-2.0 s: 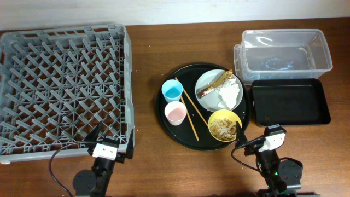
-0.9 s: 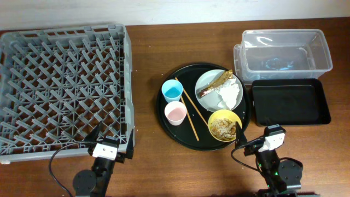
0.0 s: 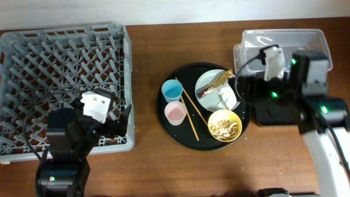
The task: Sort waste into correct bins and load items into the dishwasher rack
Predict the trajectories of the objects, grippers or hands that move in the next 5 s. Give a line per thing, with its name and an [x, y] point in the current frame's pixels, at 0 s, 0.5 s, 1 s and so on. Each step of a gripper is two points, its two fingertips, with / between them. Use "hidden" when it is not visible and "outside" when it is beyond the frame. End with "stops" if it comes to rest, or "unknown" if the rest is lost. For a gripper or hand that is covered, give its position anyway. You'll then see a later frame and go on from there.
crumpled white napkin: [229, 93] [228, 94] [232, 84] [237, 67] [259, 61] [266, 60] stops
gold wrapper: [216, 84] [216, 84] [215, 85] [215, 86] [215, 86] [215, 86] [232, 92] [253, 100] [273, 107] stops
robot's left gripper: [99, 95]/[130, 106] [101, 97]/[130, 106] [106, 101]/[132, 109] stops
robot's right gripper: [229, 80]/[254, 75] [211, 81]/[232, 91] [219, 91]/[229, 95] [236, 59]/[237, 59] [260, 36]/[282, 47] [209, 75]/[226, 79] [216, 93]/[216, 93] [285, 83]/[285, 83] [286, 97]/[286, 98] [269, 104]/[282, 116] [274, 115]/[274, 115]

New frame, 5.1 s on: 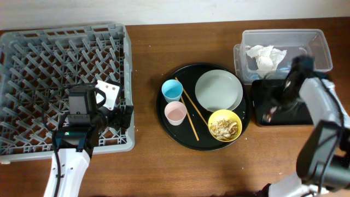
gold wrapper: [273, 106] [271, 48] [265, 55] stops
yellow bowl: [225, 125] [225, 125] [225, 125] [225, 125] [228, 124] [258, 105] [283, 90] [292, 86] [295, 85] [265, 96] [228, 118]
food scraps: [224, 129] [224, 129] [224, 129] [224, 129] [228, 128] [260, 109] [284, 99] [286, 106] [286, 109] stops
robot's right gripper: [276, 104]/[276, 104] [277, 36]/[284, 44] [263, 54]/[285, 71] [207, 108]/[223, 111] [211, 125]/[214, 125] [231, 97]/[231, 97] [278, 74]/[278, 74] [289, 87]/[289, 87] [299, 84]/[299, 84] [283, 83]/[283, 83] [218, 126]/[218, 126]

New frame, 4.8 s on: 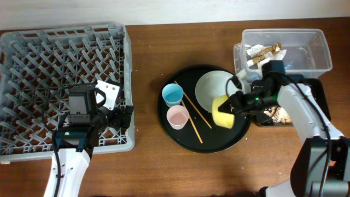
yellow bowl: [223, 112] [235, 126] [229, 126] stops
pink cup: [178, 117] [178, 117] [178, 117] [178, 117] [178, 116] [180, 113] [182, 110] [173, 103] [162, 95] [153, 96] [147, 92]
robot's left gripper: [105, 101]/[132, 109] [105, 101]/[132, 109] [105, 101]/[132, 109] [105, 101]/[132, 109] [107, 103]/[133, 111] [120, 104]/[143, 113] [121, 102]/[145, 111] [159, 101]/[158, 128] [158, 91]/[159, 112] [158, 93]/[158, 109] [157, 91]/[157, 105]
robot's right gripper: [219, 110]/[220, 110] [220, 127]/[221, 127] [211, 121]/[216, 121] [196, 106]/[210, 105] [181, 110]/[191, 109] [185, 112]/[193, 111] [191, 118]/[191, 118] [186, 83]/[186, 83] [171, 89]/[171, 89] [157, 94]/[157, 94] [159, 96]/[163, 86]

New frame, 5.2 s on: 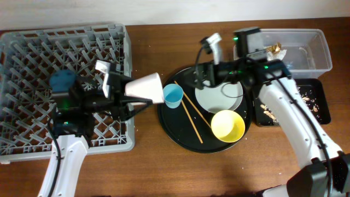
pink cup: [145, 89] [120, 96] [106, 104] [111, 111] [116, 117] stops
blue cup: [173, 96] [173, 96] [173, 96] [173, 96] [173, 96] [174, 87] [166, 74] [147, 76] [126, 87] [112, 96] [112, 100]
robot's left gripper: [151, 87]/[153, 102] [121, 93]/[135, 92] [99, 115]/[117, 113] [100, 113]/[127, 112] [119, 86]/[145, 87] [142, 72]/[158, 75] [158, 67]/[157, 77] [160, 70]/[160, 77] [121, 72]/[136, 76] [102, 101]/[122, 102] [118, 67]/[146, 72]
robot's right gripper: [179, 79]/[192, 74] [194, 80]/[214, 79] [197, 83]/[218, 82] [194, 84]/[214, 82] [179, 95]/[184, 95] [185, 78]/[185, 78] [182, 64]/[182, 64] [164, 67]/[164, 67] [182, 71]/[197, 74] [187, 75]/[206, 79] [201, 86]/[221, 88]

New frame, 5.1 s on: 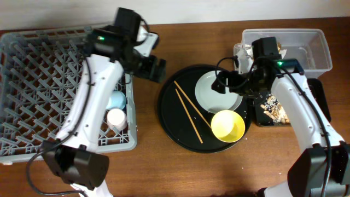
yellow bowl: [228, 126] [228, 126] [227, 125] [188, 98] [116, 57] [88, 55] [100, 63] [109, 71] [112, 76] stops
robot's left gripper: [139, 68]/[166, 75] [203, 106]/[225, 115] [217, 122]/[219, 123] [193, 89]/[193, 89] [79, 45]/[79, 45] [79, 59]/[79, 59] [91, 65]/[91, 65] [108, 67]/[120, 71] [134, 58]/[159, 68] [190, 72]/[209, 77] [197, 90]/[204, 90]
robot's right gripper: [213, 87]/[235, 91] [270, 87]/[293, 101] [273, 88]/[296, 103] stops

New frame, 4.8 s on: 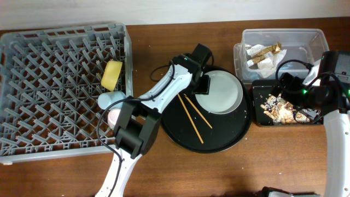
pale grey plate: [219, 92] [221, 93] [203, 74] [74, 18] [71, 27] [79, 38] [85, 47] stops
robot's left gripper: [194, 89]/[208, 90] [201, 89]/[201, 89] [181, 66]/[181, 66] [59, 26]/[59, 26] [55, 33]/[55, 33] [63, 37]/[84, 39] [125, 47]/[154, 51] [180, 91]/[204, 92] [183, 97]/[202, 96] [186, 100]/[204, 101] [193, 99]/[193, 99]

